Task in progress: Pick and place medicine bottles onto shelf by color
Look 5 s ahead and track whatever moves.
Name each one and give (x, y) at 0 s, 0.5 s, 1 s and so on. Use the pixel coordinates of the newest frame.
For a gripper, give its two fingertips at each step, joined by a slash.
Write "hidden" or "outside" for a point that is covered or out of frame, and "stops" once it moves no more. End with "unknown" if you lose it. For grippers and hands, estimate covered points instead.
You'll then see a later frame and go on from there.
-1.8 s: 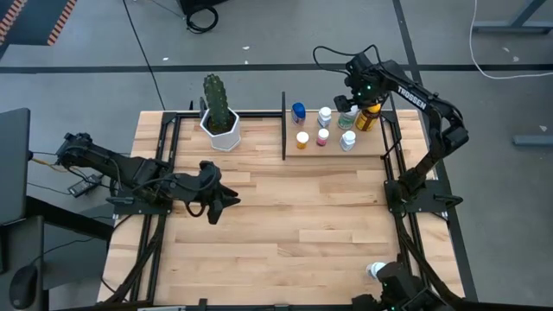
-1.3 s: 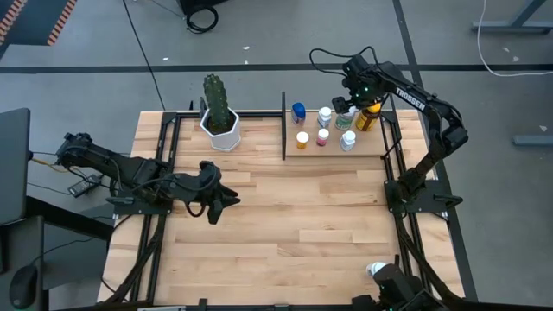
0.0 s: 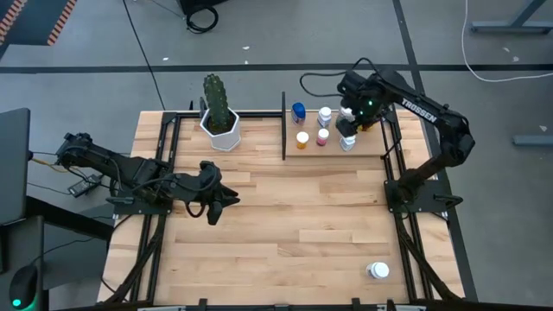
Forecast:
white medicine bottle: (377, 270) (377, 270) (377, 270) (377, 270) (377, 270) hidden hidden (377, 270) hidden hidden (368, 234)
robot's right gripper: (348, 135)/(363, 128) (347, 162)/(359, 152) (360, 213)/(366, 197) (382, 257)/(385, 238) (391, 276)/(387, 251) (386, 288)/(380, 262) (383, 285)/(378, 260) (382, 277)/(380, 257) (378, 272)/(378, 257) (372, 262)/(375, 249) (368, 226)/(373, 214)

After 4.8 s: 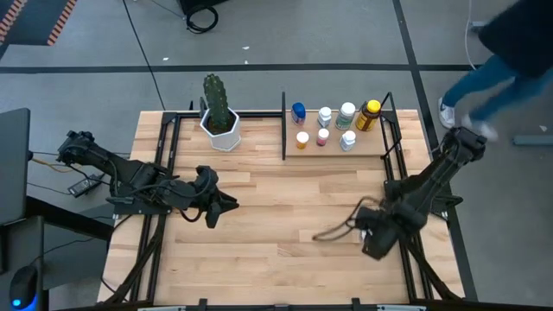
white medicine bottle: (368, 234) hidden (369, 185) (370, 167) (370, 155) (370, 149) hidden hidden hidden hidden hidden
robot's right gripper: (368, 242)/(373, 230) (373, 208)/(376, 196) (370, 188)/(371, 176) (371, 171)/(372, 159) (373, 161)/(375, 149) (370, 154)/(373, 143) (369, 141)/(374, 132) stops

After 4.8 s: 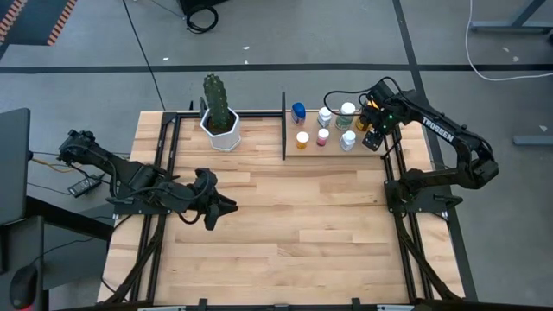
robot's right gripper: (369, 141)/(375, 132) (369, 141)/(375, 131) (369, 140)/(376, 130) (361, 136)/(368, 126) (330, 130)/(337, 118) (323, 135)/(331, 125) (320, 137)/(328, 126) (319, 140)/(327, 129) (320, 140)/(328, 130) (324, 141)/(329, 134) (325, 144)/(331, 136)

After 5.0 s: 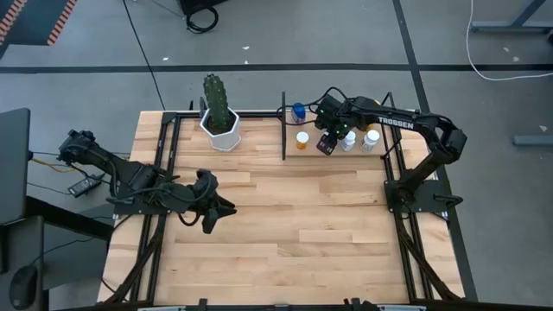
robot's left gripper: (235, 206)/(236, 211) (235, 206)/(236, 211) (235, 206)/(236, 211) (234, 208)/(236, 213) (234, 208)/(236, 213) (234, 208)/(236, 213) (234, 208)/(236, 213) (237, 195)/(239, 200) (222, 175)/(222, 175) (205, 169)/(205, 169) (208, 170)/(208, 170)
robot's right gripper: (325, 144)/(331, 136) (324, 144)/(330, 137) (324, 142)/(330, 135) (324, 144)/(330, 137) (324, 143)/(330, 136) (324, 142)/(330, 135) (323, 144)/(331, 135) (328, 144)/(336, 135) (335, 149)/(337, 147) (336, 165)/(336, 165) (346, 161)/(346, 161)

